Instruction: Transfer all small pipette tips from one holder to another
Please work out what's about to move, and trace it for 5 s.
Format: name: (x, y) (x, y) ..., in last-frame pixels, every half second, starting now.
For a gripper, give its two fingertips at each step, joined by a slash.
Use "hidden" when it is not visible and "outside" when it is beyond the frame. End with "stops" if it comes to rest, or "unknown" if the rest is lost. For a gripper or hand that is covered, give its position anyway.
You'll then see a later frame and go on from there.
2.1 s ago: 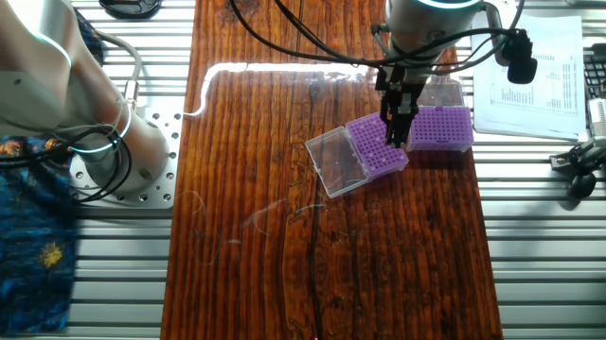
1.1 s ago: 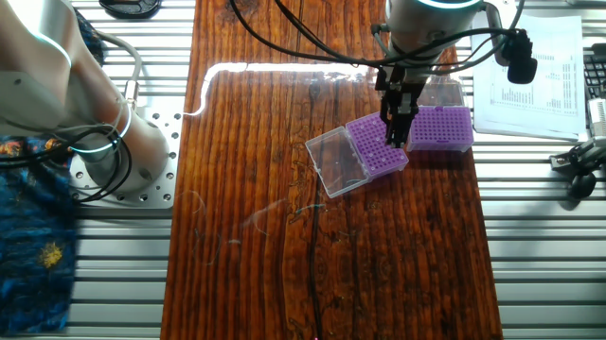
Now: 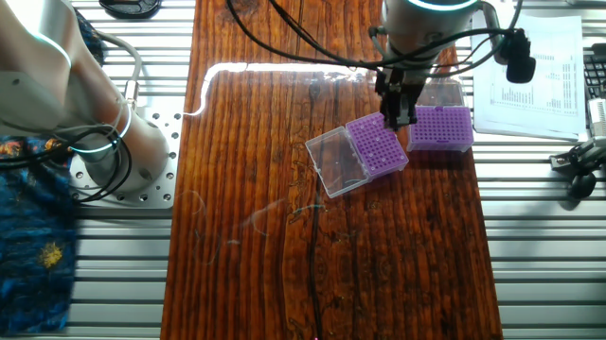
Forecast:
gripper: (387, 109)/(390, 129) (393, 117)/(393, 117) (393, 116)/(393, 116) (393, 117)/(393, 117) (394, 115)/(394, 115) (393, 109)/(393, 109) (390, 114)/(390, 114) (384, 126)/(384, 126) (380, 131)/(380, 131) (374, 132)/(380, 139) (377, 136)/(379, 140)

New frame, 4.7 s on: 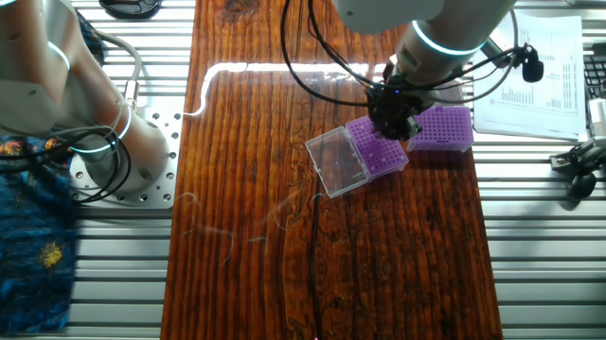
small clear pipette tip: (374, 141) (374, 141) (374, 141) (374, 141) (374, 141) (374, 141) (376, 139) (385, 131) (396, 123) (401, 120) (401, 121)
gripper: (377, 133)/(382, 140) (378, 139)/(379, 139) (375, 137)/(380, 144) (379, 141)/(379, 141) (376, 138)/(382, 145) (377, 141)/(378, 142) (379, 137)/(380, 138) (382, 129)/(383, 130) (403, 121)/(404, 121) stops

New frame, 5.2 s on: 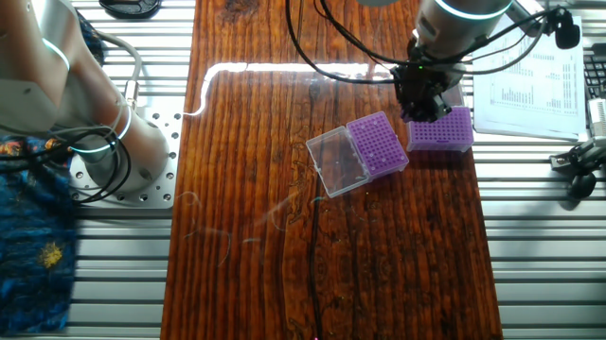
small clear pipette tip: (401, 121) (409, 116) (416, 110) (422, 105) (425, 103) (421, 105) (419, 107) stops
gripper: (407, 118)/(407, 119) (406, 118)/(407, 119) (411, 115)/(411, 116) (424, 99)/(424, 100) (429, 101)/(430, 102) (425, 104)/(425, 105) (422, 106)/(423, 107) (422, 106)/(422, 107) (421, 107)/(422, 108) (421, 107)/(422, 108) (413, 104)/(418, 111)

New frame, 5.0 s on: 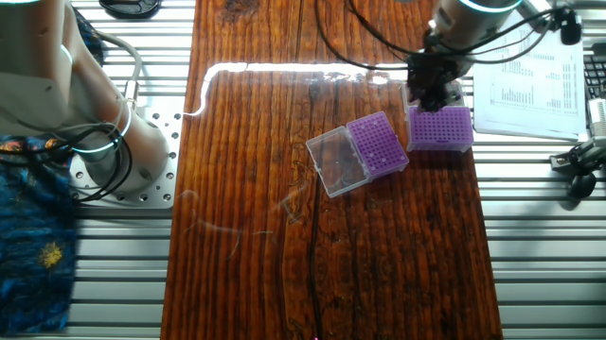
gripper: (413, 104)/(418, 111) (392, 110)/(396, 116) (386, 117)/(386, 118) (381, 118)/(384, 124) (380, 123)/(380, 123) (378, 125)/(378, 126) (378, 125)/(379, 126) (378, 125)/(379, 126) (378, 125)/(379, 126) (374, 117)/(378, 123) (377, 120)/(377, 120)

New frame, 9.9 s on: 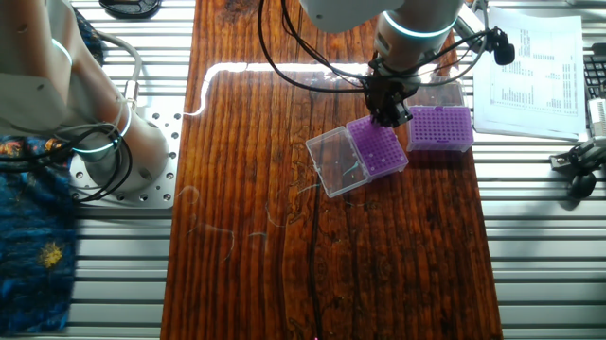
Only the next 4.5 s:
small clear pipette tip: (372, 125) (374, 123) (378, 117) (389, 113) (409, 110) (418, 114) (421, 118) stops
gripper: (376, 123)/(379, 126) (381, 119)/(382, 120) (382, 113)/(383, 114) (395, 111)/(395, 113) (416, 111)/(417, 112) (424, 113)/(425, 114) (426, 116)/(427, 117) stops

